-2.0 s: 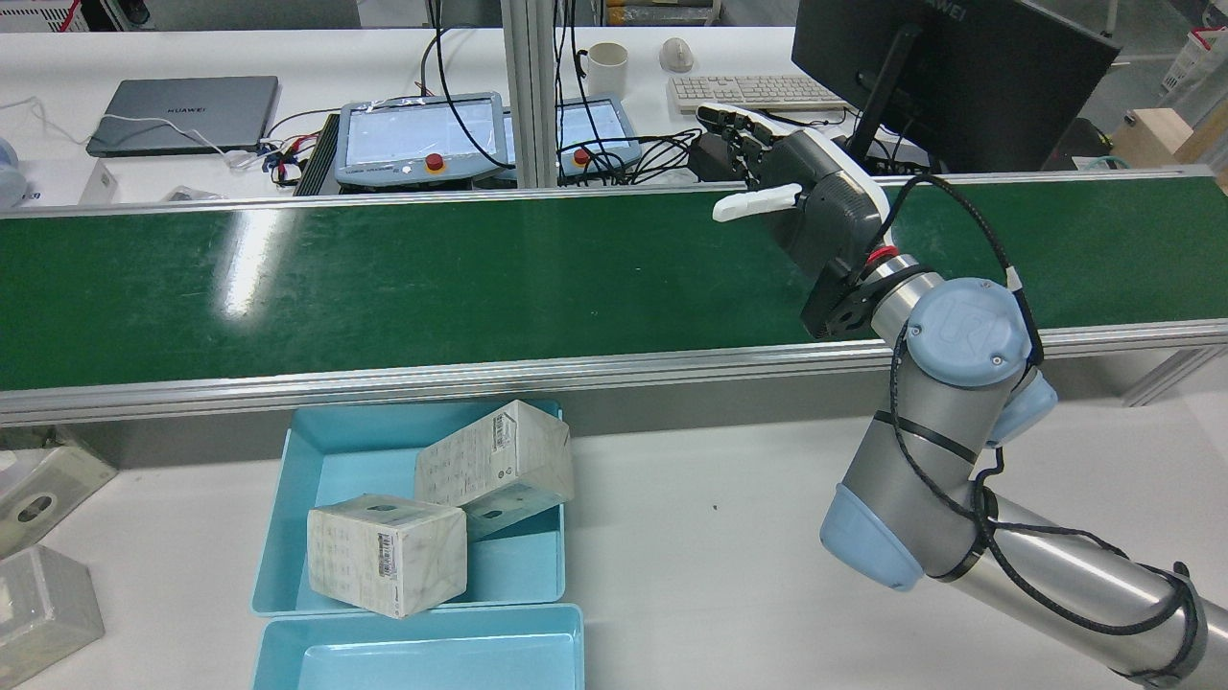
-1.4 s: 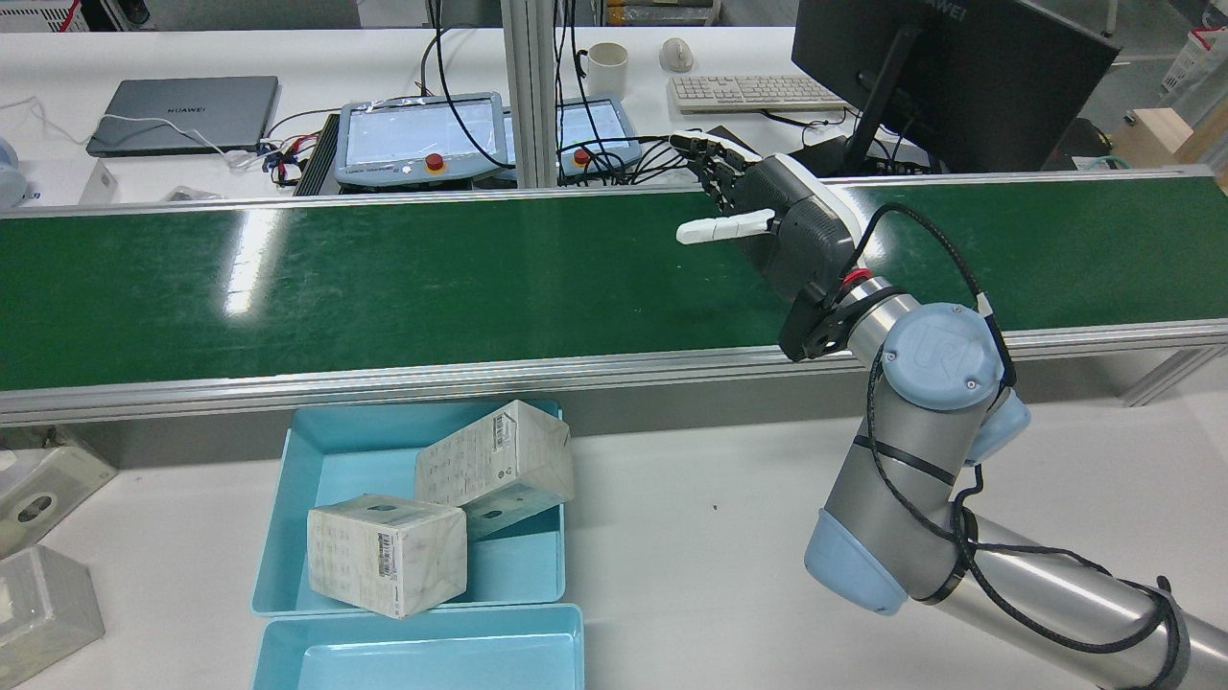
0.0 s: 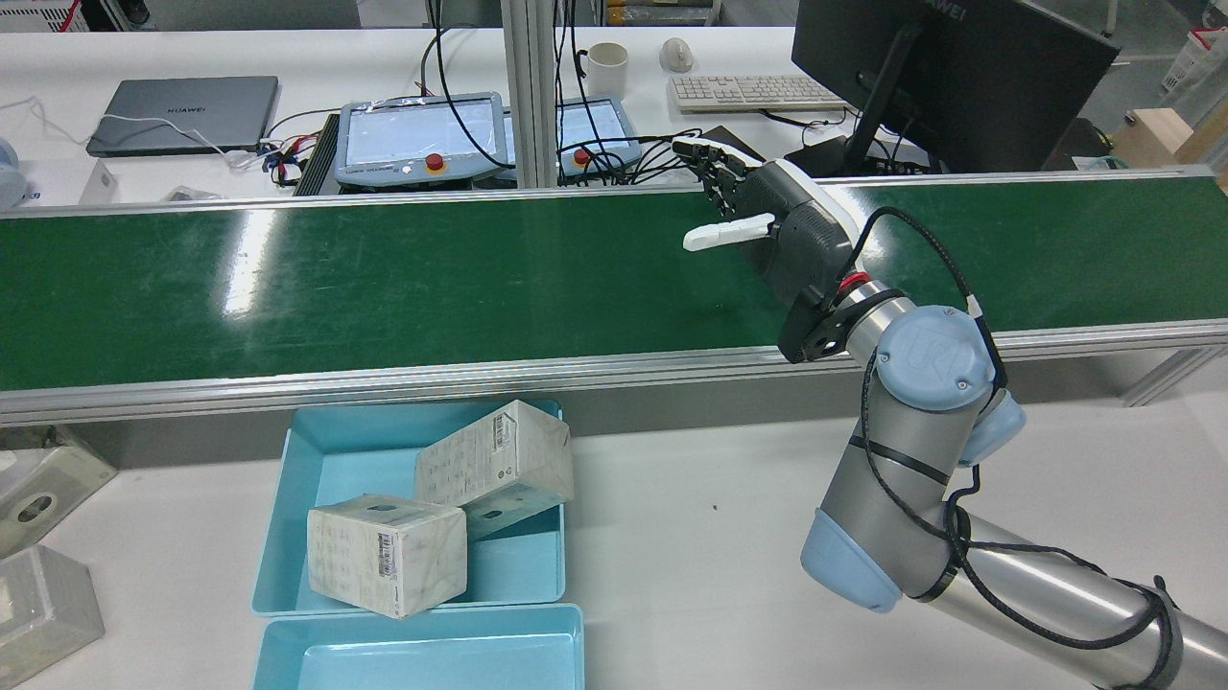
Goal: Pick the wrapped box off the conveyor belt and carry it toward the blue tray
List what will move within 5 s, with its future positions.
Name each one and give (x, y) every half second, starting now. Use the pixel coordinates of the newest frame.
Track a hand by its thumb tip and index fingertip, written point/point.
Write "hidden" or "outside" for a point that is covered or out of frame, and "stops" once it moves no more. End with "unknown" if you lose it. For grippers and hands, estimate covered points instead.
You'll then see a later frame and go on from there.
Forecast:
plastic-wrapped white box: hidden hidden hidden (11, 305) (22, 299) (34, 291) (48, 279) (70, 270) (99, 265) (130, 263) (159, 262)
five-fingered robot hand: (685, 241)/(673, 142) (687, 243)/(673, 146) (689, 239)/(675, 140) (689, 238)/(676, 138) (684, 240)/(671, 141) (677, 241)/(668, 145) (653, 230)/(642, 137) (641, 233)/(637, 131) (628, 250)/(623, 143) stops

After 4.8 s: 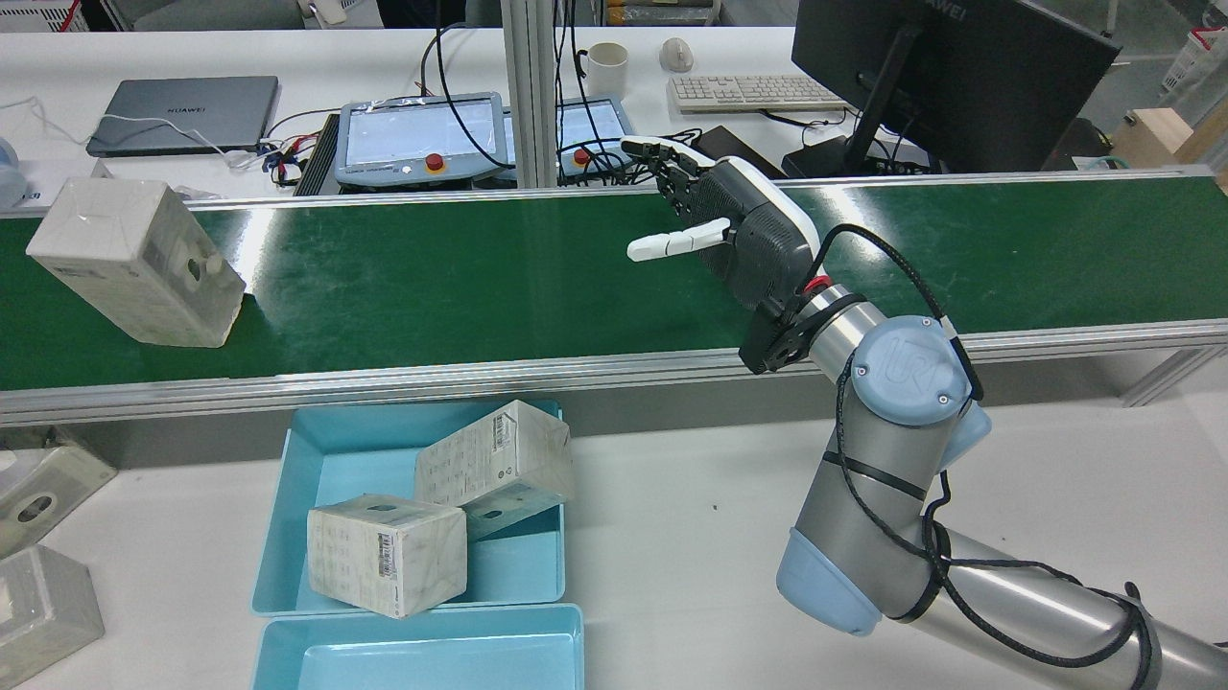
plastic-wrapped white box: (138, 263) (200, 259) (253, 256) (277, 255) (336, 253) (366, 251) (396, 249) (440, 248) (470, 247) (518, 246) (538, 244)
five-fingered robot hand: (627, 251)/(620, 142) (630, 251)/(620, 142) (631, 251)/(620, 142) (631, 251)/(622, 142) (631, 251)/(622, 142) (629, 251)/(621, 142) (628, 251)/(620, 142) (622, 266)/(616, 166) (620, 273)/(616, 173) stops
human hand on the left: outside outside outside outside outside outside (200, 15)/(211, 25) (195, 15)/(207, 25) (190, 15)/(204, 25) (179, 15)/(198, 37) (171, 8)/(198, 37)
human hand on the right: outside outside outside outside outside outside (230, 0)/(224, 6) (239, 7)/(224, 18) (235, 10)/(220, 23) (227, 3)/(207, 21) (205, 9)/(187, 23)

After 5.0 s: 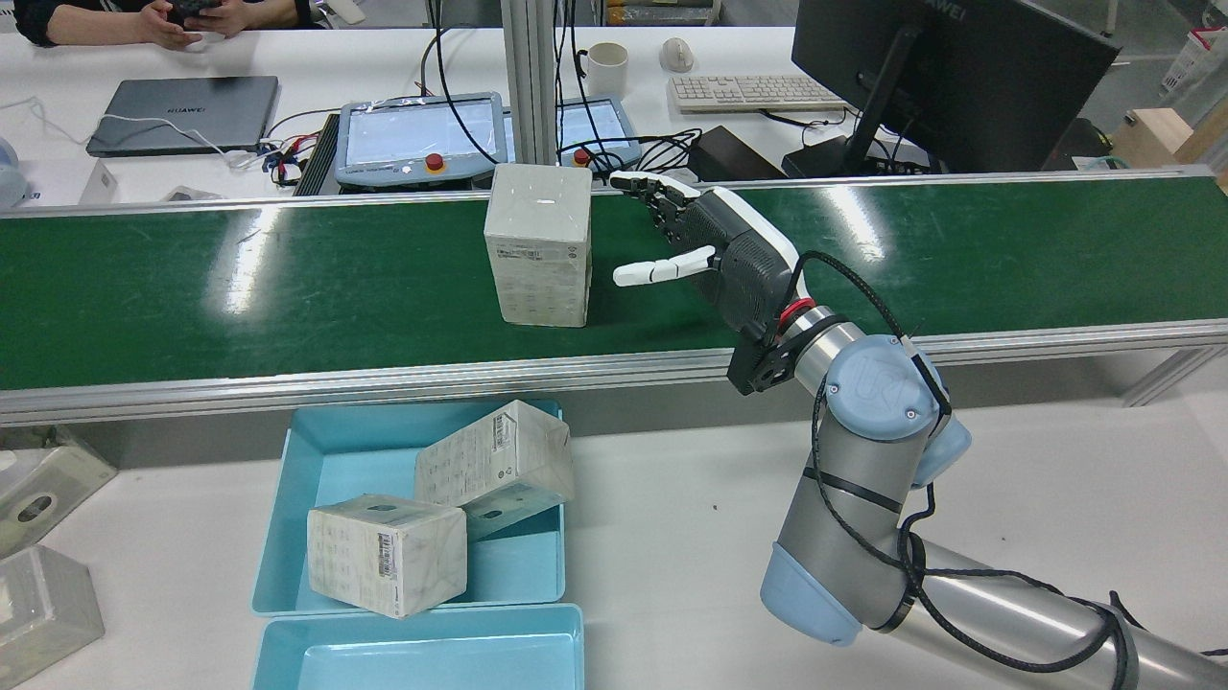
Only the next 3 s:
plastic-wrapped white box: (539, 243) (591, 242) (612, 243) (616, 242) (511, 286) (412, 337) (343, 380)
five-fingered robot hand: (614, 276)/(608, 178) (610, 280)/(607, 182) (612, 290)/(618, 188) (612, 293)/(615, 186) (528, 341)/(510, 221) (433, 380)/(408, 263) (357, 402)/(334, 298)

